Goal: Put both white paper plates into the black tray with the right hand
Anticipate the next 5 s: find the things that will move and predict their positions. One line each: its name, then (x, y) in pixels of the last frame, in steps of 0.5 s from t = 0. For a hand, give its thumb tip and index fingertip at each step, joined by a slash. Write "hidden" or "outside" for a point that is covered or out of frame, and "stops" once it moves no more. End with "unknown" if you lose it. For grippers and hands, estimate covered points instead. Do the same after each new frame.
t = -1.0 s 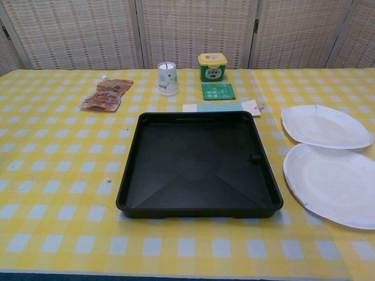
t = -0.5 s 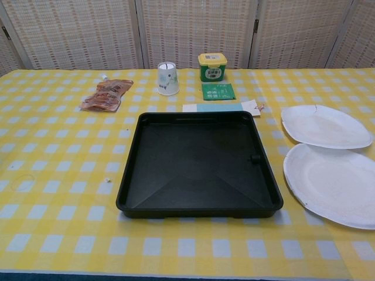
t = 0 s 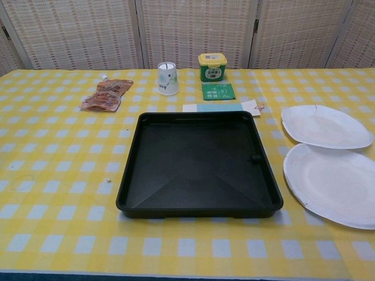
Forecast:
white paper plate: (339, 186) (339, 186) (337, 184) (331, 174) (328, 148) (287, 133) (220, 141) (200, 142) (197, 142) (197, 156) (198, 160)
right robot hand: outside outside (374, 202)/(373, 183) (374, 194)/(374, 184) outside (302, 115)/(296, 112) (255, 122)/(251, 120) (229, 125)/(223, 121) (231, 132)/(219, 125) (236, 164)/(196, 114) (287, 162)/(241, 114)

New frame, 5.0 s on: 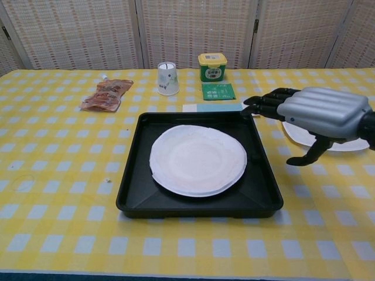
white paper plate with torn rim: (326, 128) (326, 128) (326, 128) (326, 128) (326, 128) (329, 118) (306, 104) (247, 104) (205, 125) (190, 141) (187, 148)
right robot hand: (287, 162)/(241, 114) (358, 143)/(336, 111) (367, 159)/(355, 136) (353, 162)/(346, 143) (345, 150)/(342, 145) (349, 130)/(350, 128) (335, 108)/(336, 104) (281, 113)/(280, 108) (234, 132)/(230, 127) (216, 150)/(207, 140) (217, 170)/(187, 117)

